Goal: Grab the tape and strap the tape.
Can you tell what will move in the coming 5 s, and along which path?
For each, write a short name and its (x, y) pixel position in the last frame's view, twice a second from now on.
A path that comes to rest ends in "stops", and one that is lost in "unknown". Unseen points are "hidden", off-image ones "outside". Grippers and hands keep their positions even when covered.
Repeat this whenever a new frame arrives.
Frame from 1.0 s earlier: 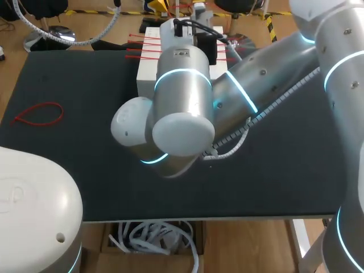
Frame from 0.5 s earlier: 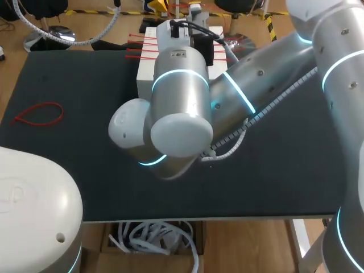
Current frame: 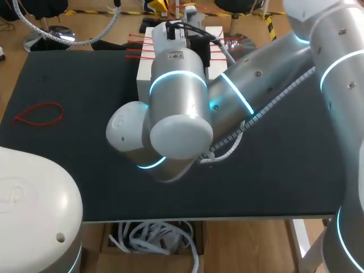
red zip tie loop: (194, 23) (194, 24) (194, 24) (194, 23) (193, 22) (193, 20) (193, 19) (191, 20) (152, 51) (104, 77) (72, 97)
robot's left gripper: (165, 4) (164, 5) (164, 5) (165, 4) (165, 4) (165, 4) (165, 4) (165, 4) (127, 39) (74, 67) (37, 96)
robot's right gripper: (191, 9) (185, 10) (181, 9) (182, 8) (188, 3) outside outside stops

